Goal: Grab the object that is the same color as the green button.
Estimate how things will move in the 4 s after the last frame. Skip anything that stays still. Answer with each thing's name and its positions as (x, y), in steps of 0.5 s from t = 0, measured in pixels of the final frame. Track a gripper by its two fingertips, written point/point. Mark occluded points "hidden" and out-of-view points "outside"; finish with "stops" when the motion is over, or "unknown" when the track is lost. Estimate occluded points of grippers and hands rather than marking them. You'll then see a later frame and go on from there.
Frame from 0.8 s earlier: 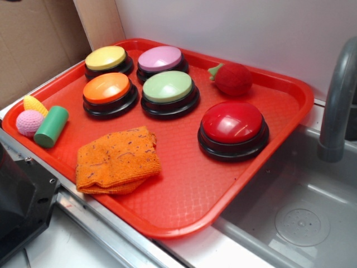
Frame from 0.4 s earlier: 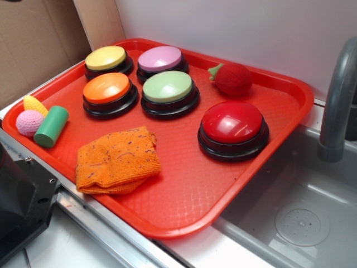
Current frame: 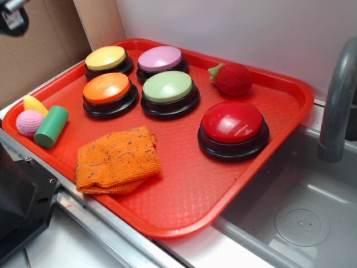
green cylinder: (51, 127) (51, 127) (51, 127) (51, 127) (51, 127) (51, 127) (51, 126) (58, 107) (70, 75)
robot's right gripper: outside/(18, 34) outside/(25, 74) outside/(39, 104) (10, 122)/(53, 124) (23, 133)/(65, 136) (31, 139)/(71, 140) (36, 138)/(65, 138) (40, 134)/(67, 135) (51, 88)/(78, 91)

